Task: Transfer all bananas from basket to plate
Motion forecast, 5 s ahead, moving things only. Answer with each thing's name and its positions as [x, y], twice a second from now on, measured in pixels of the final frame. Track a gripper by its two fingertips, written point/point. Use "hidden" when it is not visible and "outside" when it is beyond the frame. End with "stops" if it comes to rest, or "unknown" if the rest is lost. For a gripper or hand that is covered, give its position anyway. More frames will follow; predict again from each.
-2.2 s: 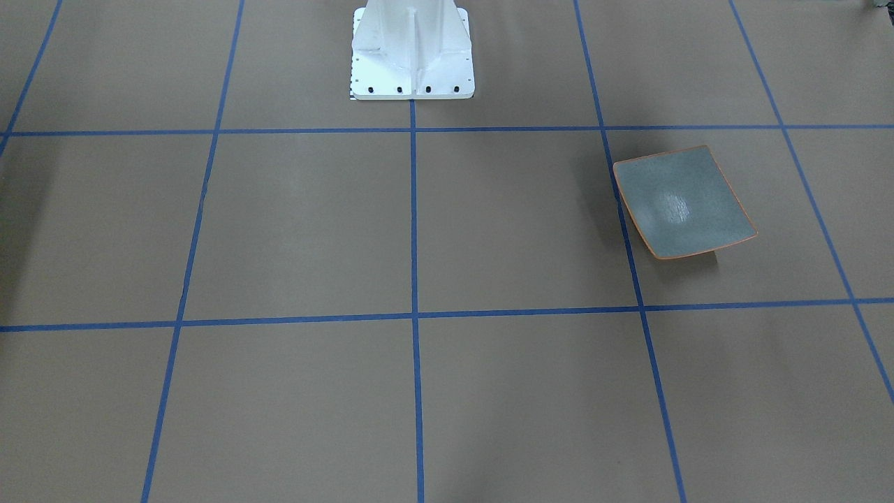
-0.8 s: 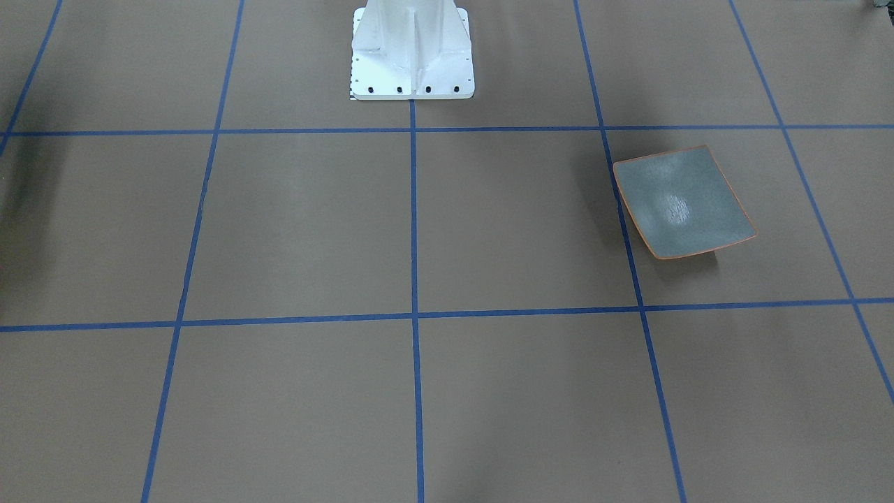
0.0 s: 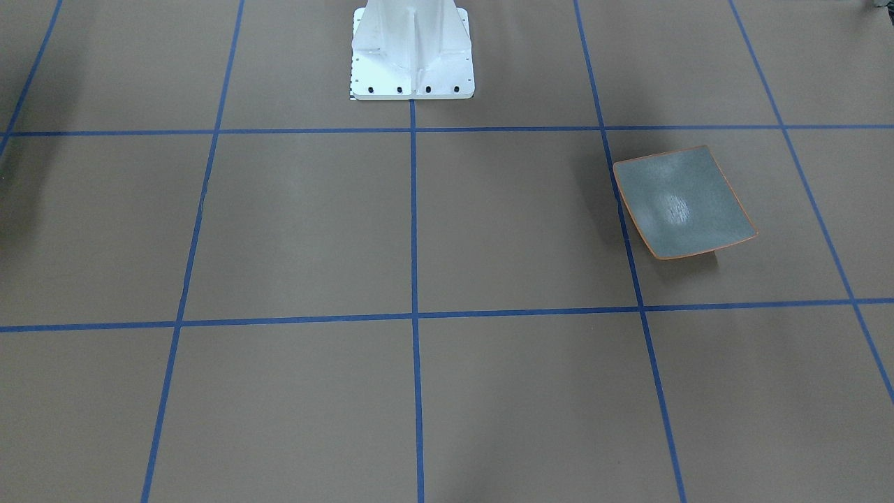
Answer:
slim bright yellow banana: hidden hidden hidden hidden hidden hidden [28, 274] [168, 256] [277, 230] [354, 199] [407, 179]
robot's left gripper: outside outside outside outside outside outside outside outside [862, 223]/[804, 187] [696, 209]/[650, 163] [593, 183]/[553, 133]
robot's right gripper: outside outside outside outside outside outside [17, 276]/outside [185, 262]/[158, 269] [307, 224]/[282, 231] [393, 183]/[367, 194] [421, 171]/[394, 181]

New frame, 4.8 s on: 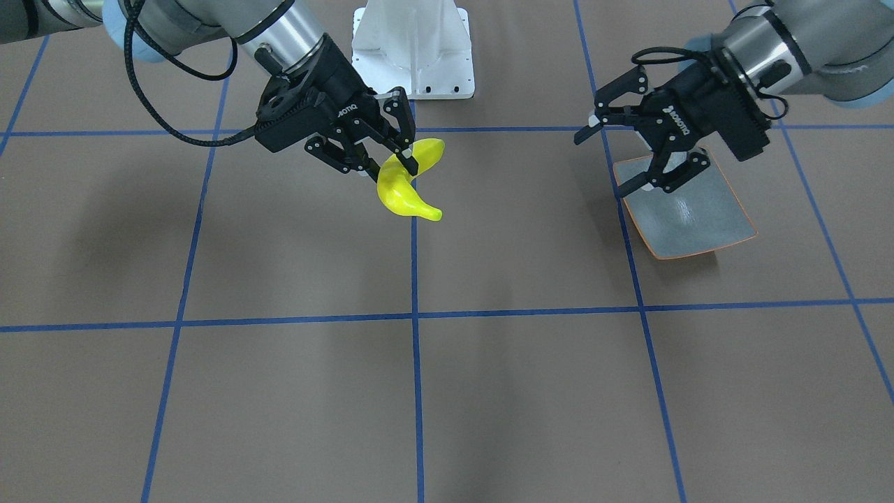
slim bright yellow banana: [404, 179] [414, 179] [429, 169] [443, 155] [453, 145] [459, 141] [465, 139] [470, 141] [475, 144] [531, 144] [588, 144]
robot's left gripper: [618, 191]/[577, 142] [568, 174]/[529, 123] [511, 159]/[475, 106] [485, 146]/[452, 94] [475, 138]/[445, 89] [467, 133]/[445, 97] [462, 127]/[447, 104] [464, 130]/[450, 106] [471, 136]/[456, 113] [503, 142]/[488, 121] [571, 131]/[556, 113]
robot's right gripper: [415, 172]/[388, 184] [423, 171]/[395, 180] [440, 158]/[412, 168] [453, 142]/[425, 153] [461, 134]/[433, 146] [468, 126]/[441, 140] [470, 124]/[443, 138] [480, 110]/[429, 140] [460, 120]/[403, 151] [371, 182]/[310, 205] [260, 238]/[192, 255]

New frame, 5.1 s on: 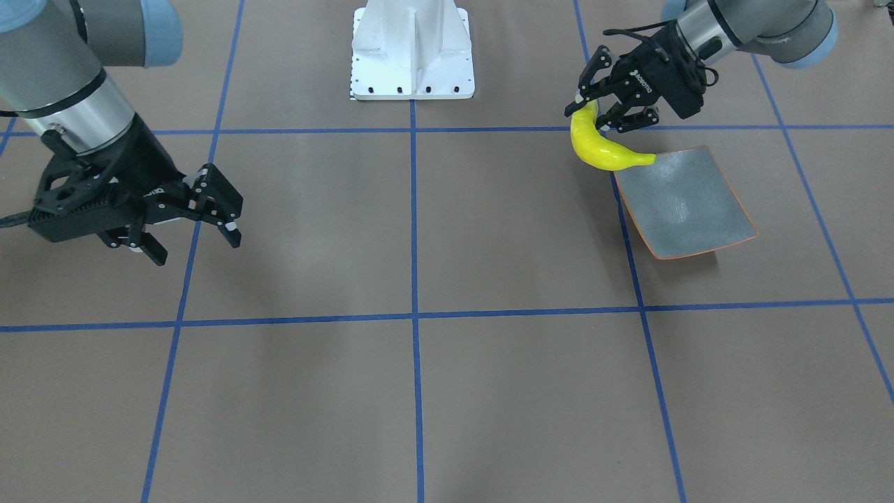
slim bright yellow banana: [599, 144] [634, 156] [668, 169] [681, 185] [674, 204] stops
robot's left gripper: [581, 132]/[565, 114] [630, 141]/[613, 127] [662, 142]/[645, 133] [664, 174]/[646, 168] [661, 185]/[643, 179] [656, 187]/[631, 180] [663, 182]/[623, 167] [677, 167]/[636, 147] stops
robot's right gripper: [239, 243]/[171, 260] [137, 254]/[65, 275] [38, 247]/outside [23, 245]/outside [18, 247]/outside [12, 247]/outside [0, 246]/outside outside outside outside outside

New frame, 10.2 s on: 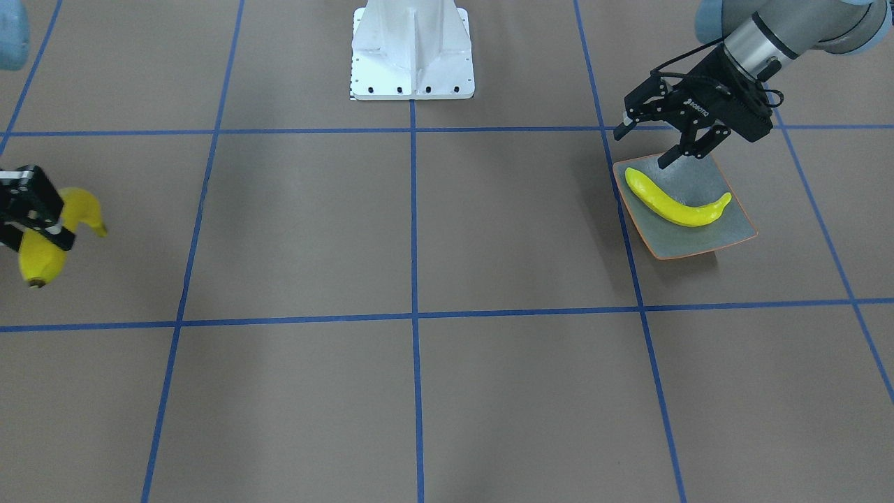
thick golden yellow banana: [56, 233] [170, 208] [283, 184] [397, 159] [424, 138] [440, 123] [449, 112] [458, 102] [467, 106] [476, 110] [525, 125]
robot's left gripper: [659, 165]/[618, 138] [621, 170]/[580, 137] [566, 165]/[524, 126] [524, 145]/[483, 97] [495, 129]/[458, 78] [482, 117]/[447, 64] [474, 111]/[442, 58] [456, 96]/[440, 71] [456, 95]/[441, 70] [463, 102]/[448, 77] [516, 122]/[500, 102]
robot's right gripper: [60, 245]/[27, 253] [223, 228]/[196, 233] [350, 199]/[325, 200] [407, 172]/[383, 174] [436, 148]/[411, 152] [455, 128]/[429, 134] [466, 112]/[440, 120] [474, 102]/[448, 112] [482, 89]/[439, 111] [472, 96]/[416, 123] [392, 166]/[335, 183]

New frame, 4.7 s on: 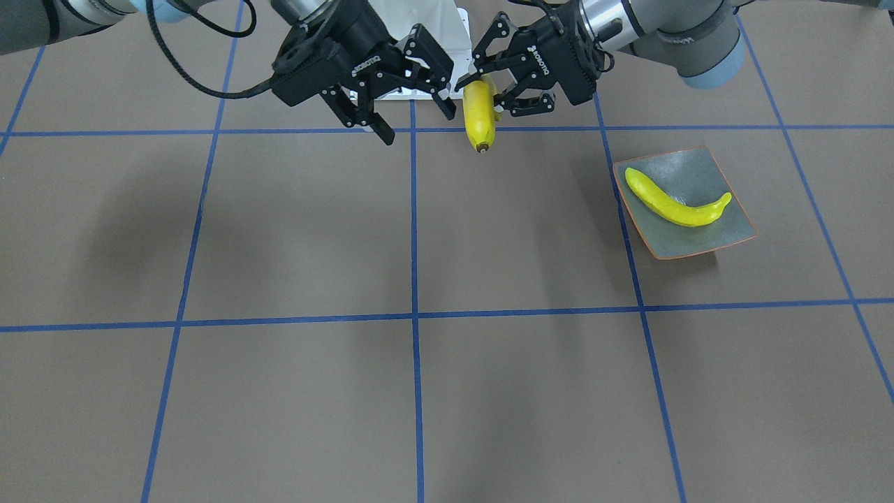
thick golden yellow banana: [479, 112] [552, 133] [626, 153] [676, 175] [702, 194] [707, 201] [704, 206] [697, 209] stops
robot's left gripper: [475, 109]/[459, 86] [543, 126]/[527, 108] [612, 145]/[596, 133] [665, 175]/[648, 168] [688, 185]/[671, 180] [696, 191]/[679, 187] [700, 196]/[677, 190] [709, 193]/[670, 179] [734, 183]/[695, 165] stops
robot's right gripper: [450, 117]/[393, 141] [351, 197]/[294, 211] [226, 253]/[166, 264] [118, 258]/[52, 275] [29, 260]/outside [18, 261]/outside [19, 262]/outside [13, 262]/outside outside outside outside

